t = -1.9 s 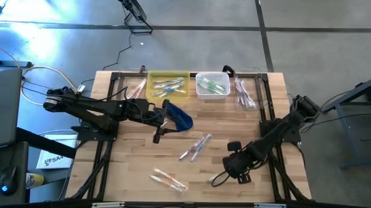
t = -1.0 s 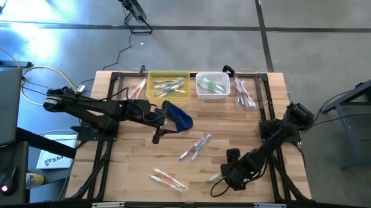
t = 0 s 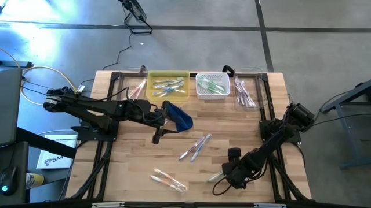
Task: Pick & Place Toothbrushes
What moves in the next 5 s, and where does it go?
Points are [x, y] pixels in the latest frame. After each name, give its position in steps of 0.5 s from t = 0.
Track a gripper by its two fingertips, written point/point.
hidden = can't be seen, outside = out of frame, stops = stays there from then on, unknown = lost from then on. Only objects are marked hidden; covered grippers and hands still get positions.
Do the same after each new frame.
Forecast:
green wrapped toothbrush: [223, 174] [223, 173] [222, 169] [222, 168] [221, 155] [220, 129] [220, 107] [217, 95] [214, 89] stops
robot's right gripper: [231, 174]/[230, 166] [233, 171]/[232, 164] [232, 168]/[232, 168] [233, 170]/[233, 169] [230, 158]/[230, 158] [225, 132]/[225, 132] [225, 111]/[225, 111] [228, 99]/[228, 99] [230, 88]/[230, 88] [229, 84]/[229, 84] [226, 84]/[225, 81]

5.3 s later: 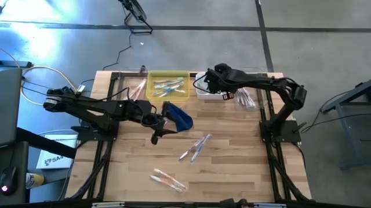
robot's right gripper: [225, 83]/[224, 78] [214, 104]/[213, 100] [213, 115]/[212, 112] [214, 123]/[212, 120] [214, 124]/[212, 121] [214, 128]/[213, 125] [214, 128]/[213, 123] [213, 134]/[211, 125] [212, 137]/[211, 129] [211, 141]/[209, 134] [209, 141]/[207, 134]

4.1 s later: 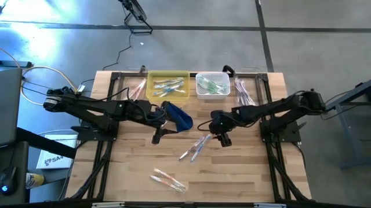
blue wrapped toothbrush: [201, 148] [200, 148] [200, 148] [200, 148] [202, 145] [208, 139] [210, 126] [212, 109] [210, 106] [207, 106] [206, 106]
purple wrapped toothbrush: [192, 148] [192, 148] [192, 148] [192, 148] [187, 138] [185, 135] stops
robot's left gripper: [180, 124]/[178, 133] [180, 123]/[179, 132] [180, 123]/[179, 132] [180, 123]/[179, 132] [180, 123]/[179, 132] [181, 123]/[179, 131] [184, 113]/[183, 123] [184, 96]/[185, 106] [193, 96]/[194, 106] [202, 99]/[202, 110] [206, 100]/[206, 111]
robot's right gripper: [212, 138]/[210, 131] [210, 141]/[208, 134] [210, 142]/[207, 135] [209, 140]/[208, 136] [213, 140]/[213, 140] [220, 135]/[220, 135] [221, 124]/[221, 124] [215, 110]/[215, 110] [210, 110]/[210, 110] stops

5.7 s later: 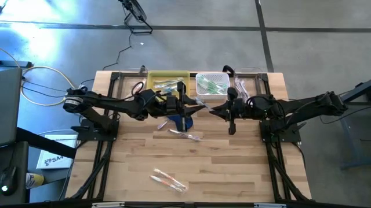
blue wrapped toothbrush: [206, 106] [206, 107] [197, 100] [185, 91] [175, 85] [173, 88] stops
robot's left gripper: [206, 104]/[206, 106] [206, 105]/[206, 106] [199, 94]/[199, 96] [182, 83]/[182, 84] [174, 83]/[174, 84] [173, 87]/[173, 88] [173, 85]/[174, 89] [175, 83]/[177, 87] [179, 82]/[181, 87] [179, 83]/[181, 88] [189, 87]/[190, 92]
robot's right gripper: [210, 110]/[210, 110] [211, 113]/[211, 106] [225, 114]/[224, 103] [221, 116]/[221, 106] [217, 118]/[217, 109] stops

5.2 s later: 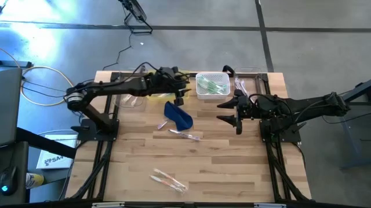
robot's left gripper: [190, 83]/[191, 89] [193, 87]/[193, 94] [195, 98]/[195, 105] [183, 105]/[183, 113] [182, 117]/[181, 124] [182, 116]/[181, 124] [182, 116]/[181, 124] [182, 117]/[181, 125] [180, 128]/[178, 136] [178, 132]/[177, 140] [183, 135]/[181, 143]

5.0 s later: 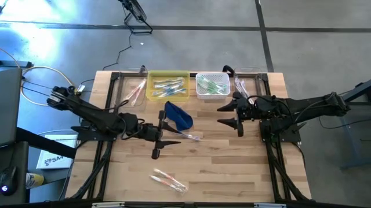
robot's left gripper: [183, 135]/[181, 143] [188, 137]/[186, 146] [185, 146]/[183, 154] [179, 157]/[177, 162] [175, 164]/[174, 167] [170, 170]/[170, 170] [170, 169]/[170, 169] [169, 167]/[168, 169] [173, 168]/[168, 174] [175, 173]/[170, 180] [177, 175]/[172, 182]
robot's right gripper: [217, 120]/[217, 110] [218, 123]/[217, 114] [217, 119]/[217, 110] [217, 119]/[218, 111] [212, 122]/[213, 114] [211, 123]/[213, 115] [212, 125]/[213, 117] [212, 127]/[212, 119] stops

